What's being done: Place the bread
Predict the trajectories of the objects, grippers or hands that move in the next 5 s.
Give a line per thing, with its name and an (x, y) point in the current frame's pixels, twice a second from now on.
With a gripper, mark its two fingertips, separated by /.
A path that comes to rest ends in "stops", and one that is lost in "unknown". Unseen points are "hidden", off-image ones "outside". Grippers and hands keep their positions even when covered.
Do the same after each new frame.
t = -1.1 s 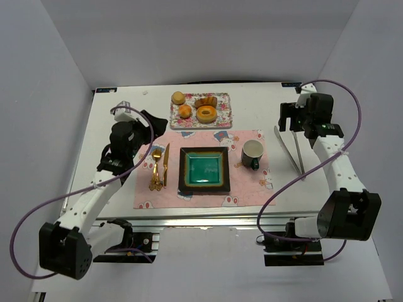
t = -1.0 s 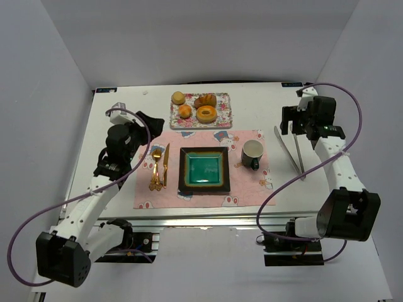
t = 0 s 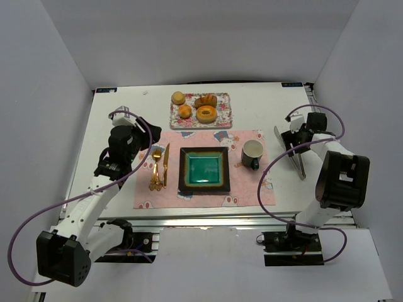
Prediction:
metal tongs: (292, 153) (293, 151) (291, 144) (275, 108) (236, 102) (205, 101) (200, 102) (191, 107) (192, 106) (193, 110) (192, 111)
robot's left gripper: (149, 132)/(160, 128) (150, 134)/(160, 129) (149, 134)/(160, 129) (149, 134)/(160, 129) (146, 132)/(157, 127) (145, 134)/(154, 128) (143, 137)/(153, 130) stops
robot's right gripper: (288, 152)/(302, 146) (287, 160)/(300, 156) (295, 156)/(296, 156) (274, 110)/(278, 107) (238, 110)/(241, 106) (206, 109)/(210, 105) (200, 107)/(204, 102) (194, 111)/(198, 105) (195, 110)/(199, 104) (197, 112)/(201, 106) (197, 114)/(200, 109)

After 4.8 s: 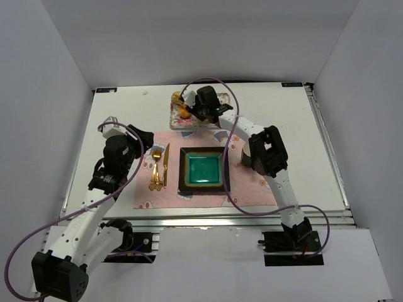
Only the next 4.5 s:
metal tongs: (192, 111) (192, 111) (193, 109) (193, 105) (210, 134) (227, 163) (229, 169) (256, 131) (277, 144) (288, 155)
small pale round bread: (178, 98) (178, 98) (178, 99) (174, 95) (185, 124) (200, 156) (205, 165) stops
robot's left gripper: (142, 140)/(152, 133) (142, 140)/(152, 133) (142, 140)/(152, 133) (142, 139)/(151, 133) (140, 139)/(150, 132) (143, 137)/(153, 130) (143, 140)/(152, 134) (150, 136)/(150, 136) (160, 145)/(170, 140) (163, 146)/(172, 141)
robot's right gripper: (197, 113)/(200, 108) (197, 113)/(199, 110) (196, 113)/(198, 110) (196, 108)/(198, 106) (215, 128)/(217, 125) (237, 173)/(238, 170) (237, 176)/(239, 168) (253, 138)/(253, 138) (287, 159)/(288, 159) (284, 164)/(298, 162)

